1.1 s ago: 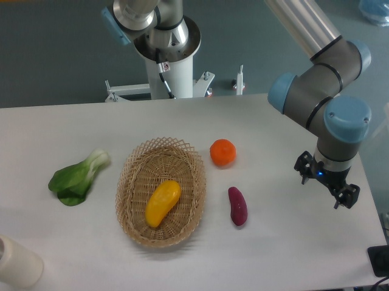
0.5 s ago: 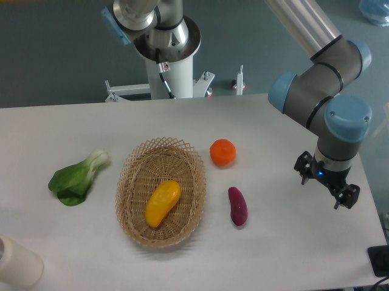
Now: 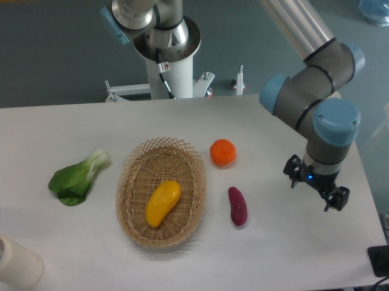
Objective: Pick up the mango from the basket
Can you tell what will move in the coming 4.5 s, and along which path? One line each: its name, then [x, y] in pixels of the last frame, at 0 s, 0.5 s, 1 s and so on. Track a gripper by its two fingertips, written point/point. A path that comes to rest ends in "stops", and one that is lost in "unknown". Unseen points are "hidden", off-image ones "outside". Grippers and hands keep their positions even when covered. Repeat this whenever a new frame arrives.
yellow mango: [162, 203] [162, 203] [162, 203] [162, 203] [162, 203] [169, 206] [178, 210] [202, 212] [244, 209] [286, 206]
gripper: [328, 208]/[297, 186] [291, 219]/[259, 199] [234, 218]/[203, 199] [192, 204]/[164, 187] [175, 200]/[148, 183] [171, 199]/[151, 189] [168, 199]/[161, 196] [213, 204]/[203, 201] [265, 195]/[254, 191] [296, 201]/[285, 195]

